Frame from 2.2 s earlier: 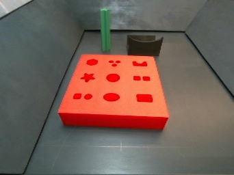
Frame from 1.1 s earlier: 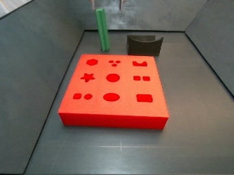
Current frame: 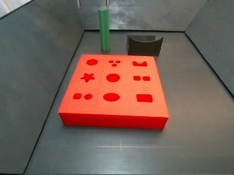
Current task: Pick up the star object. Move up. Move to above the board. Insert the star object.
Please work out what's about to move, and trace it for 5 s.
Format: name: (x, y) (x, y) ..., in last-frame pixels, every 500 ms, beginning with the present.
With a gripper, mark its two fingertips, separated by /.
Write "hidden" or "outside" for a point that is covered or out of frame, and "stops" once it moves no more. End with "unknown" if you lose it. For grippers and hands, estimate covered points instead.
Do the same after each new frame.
green star-shaped peg: (105, 30) (105, 30) (105, 30) (105, 30) (105, 30) (105, 31) (106, 31) (103, 21) (101, 11) (99, 3) (97, 5)
gripper: (107, 7)/(82, 8) outside (117, 9)/(93, 10) (116, 21)/(93, 22) (111, 22)/(101, 23) (111, 23)/(100, 24) (112, 23)/(101, 24) (111, 9)/(100, 10) outside outside outside

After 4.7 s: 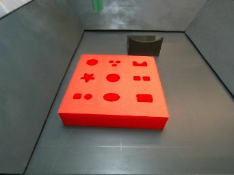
green star-shaped peg: (97, 4) (98, 6) (103, 9) (109, 12) (109, 12) (93, 11) (90, 14) (90, 19) (90, 25) (89, 31) (88, 36)
gripper: outside outside outside outside outside outside outside outside (100, 7)/(80, 6) (99, 17)/(81, 15) (96, 28)/(80, 25)

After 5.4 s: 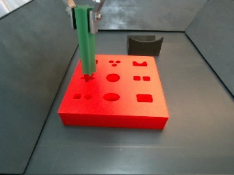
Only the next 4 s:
green star-shaped peg: (86, 40) (85, 44) (84, 47) (84, 47) (84, 47) (84, 48) (85, 49) (85, 53) (86, 59)
gripper: (95, 33)/(79, 30) (93, 38)/(78, 34) (92, 41)/(78, 36) (92, 41)/(79, 36) (92, 41)/(80, 36) (92, 41)/(81, 36) (92, 42)/(81, 36) (92, 47)/(81, 42) (92, 52)/(81, 47)

